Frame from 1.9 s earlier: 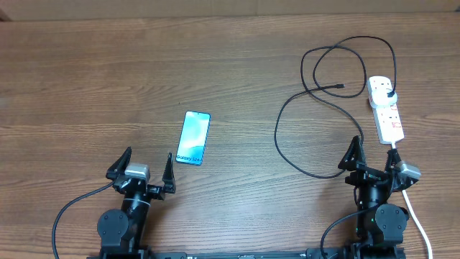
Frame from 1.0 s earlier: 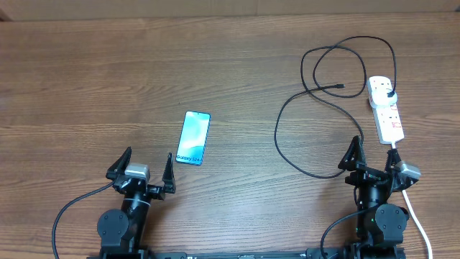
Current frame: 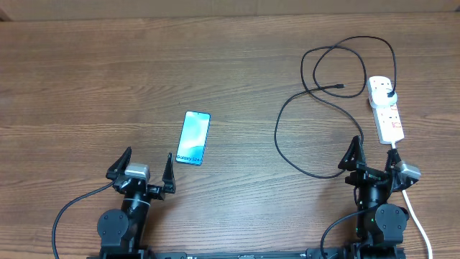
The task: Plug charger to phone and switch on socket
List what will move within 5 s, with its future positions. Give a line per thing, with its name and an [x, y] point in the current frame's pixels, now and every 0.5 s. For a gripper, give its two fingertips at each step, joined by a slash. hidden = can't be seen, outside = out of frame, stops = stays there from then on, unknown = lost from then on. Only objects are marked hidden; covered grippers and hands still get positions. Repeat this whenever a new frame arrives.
robot's left gripper: [131, 149]/[169, 154] [131, 149]/[169, 154] [139, 149]/[176, 157] [138, 147]/[176, 155] [137, 121]/[176, 123] [171, 113]/[210, 120] [178, 129]/[213, 135] [176, 127]/[208, 133] [177, 137]/[208, 143] [179, 135]/[210, 141] [179, 131]/[209, 136]

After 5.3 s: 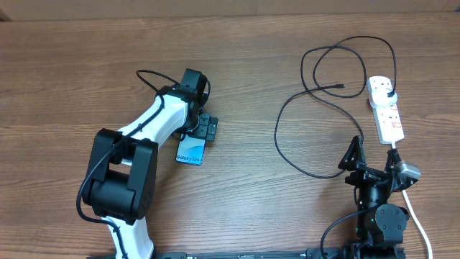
blue-screen smartphone: [193, 137] [193, 138] [193, 139] [197, 139] [210, 144] [229, 155] [242, 161] [247, 160] [251, 156] stops
robot's left gripper: [179, 131]/[210, 136] [178, 139]/[208, 144] [179, 138]/[209, 142] [183, 138]/[208, 140] [208, 143]/[229, 143] [228, 159]/[245, 154] [237, 166]/[249, 158] [242, 166]/[251, 156] [249, 159]/[254, 145] [249, 161]/[254, 141] [247, 160]/[252, 138]

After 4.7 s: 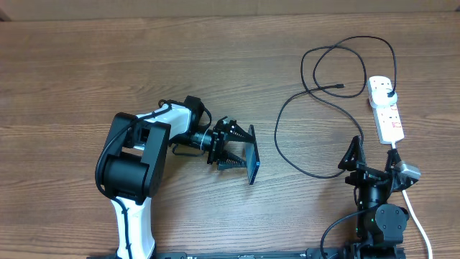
blue-screen smartphone: [253, 155] [249, 152] [249, 152] [249, 152] [249, 152] [245, 148] stops
robot's left gripper: [249, 162]/[255, 141] [246, 160]/[252, 138] [246, 160]/[252, 138] [246, 160]/[252, 138] [246, 160]/[251, 138] [242, 156]/[246, 133] stops
robot's right gripper: [357, 138]/[391, 150] [357, 138]/[391, 150] [357, 138]/[391, 150] [311, 155]/[332, 147] [291, 182]/[299, 170] [305, 158]/[327, 159] [272, 168]/[302, 164] [232, 164]/[266, 162] [233, 162]/[263, 160] [231, 160]/[253, 156] [233, 156]/[250, 153]

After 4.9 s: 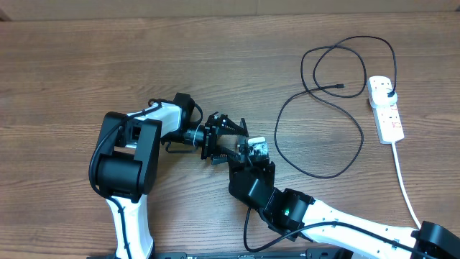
blue-screen smartphone: [244, 147] [244, 147] [243, 145] [242, 147] [256, 149] [264, 149] [227, 154] [219, 166] [216, 179] [212, 177] [208, 181]
robot's left gripper: [242, 155]/[246, 133] [242, 155]/[246, 133] [242, 154]/[245, 132] [240, 158]/[246, 129] [230, 144]/[244, 125] [140, 180]/[179, 180] [163, 184]/[180, 160] [207, 180]/[205, 151] [209, 172]/[207, 156] [210, 166]/[209, 163] [207, 174]/[207, 173]
robot's right gripper: [232, 158]/[249, 154] [239, 152]/[250, 151] [243, 152]/[246, 151] [242, 154]/[242, 154] [265, 156]/[265, 156] [259, 152]/[259, 152] [229, 158]/[229, 158] [218, 172]/[218, 172] [212, 183]/[212, 183] [212, 179]/[212, 181] [217, 181]/[223, 198]

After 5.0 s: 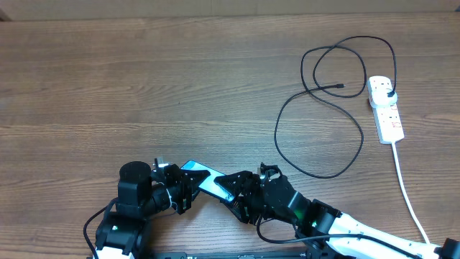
blue-screen smartphone: [208, 181] [210, 187] [212, 177] [213, 173] stops
black charger cable: [335, 101] [335, 101] [335, 101] [335, 101] [335, 101] [337, 103] [340, 107] [343, 111] [341, 112] [338, 111] [337, 111]
robot's right gripper: [217, 181]/[223, 198] [224, 163]/[241, 177] [278, 126]/[302, 145] [296, 91]/[312, 105] [289, 88]/[298, 100] [286, 95]/[286, 95] [264, 151]/[284, 155] [274, 139]/[302, 144] [257, 137]/[290, 140] [280, 109]/[304, 115] [285, 116]/[293, 118]

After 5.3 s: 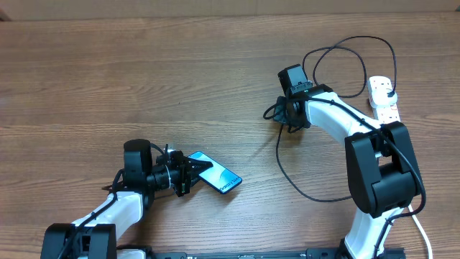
blue-screen smartphone: [213, 173] [210, 146] [209, 134] [210, 138] [218, 147] [226, 152] stops
black charger cable: [337, 111] [336, 118] [328, 129] [325, 137] stops
robot's left gripper: [211, 166]/[211, 166] [211, 147]/[211, 147] [212, 121]/[212, 120] [215, 126]/[215, 126] [232, 144]/[232, 144] stops
robot's right gripper: [285, 118]/[285, 118] [276, 127]/[276, 127] [245, 196]/[245, 196] [242, 197]/[242, 197] [242, 215]/[242, 215] [244, 216]/[244, 216] [244, 212]/[244, 212] [244, 214]/[244, 214] [244, 213]/[244, 213] [247, 208]/[247, 208] [244, 213]/[244, 213]

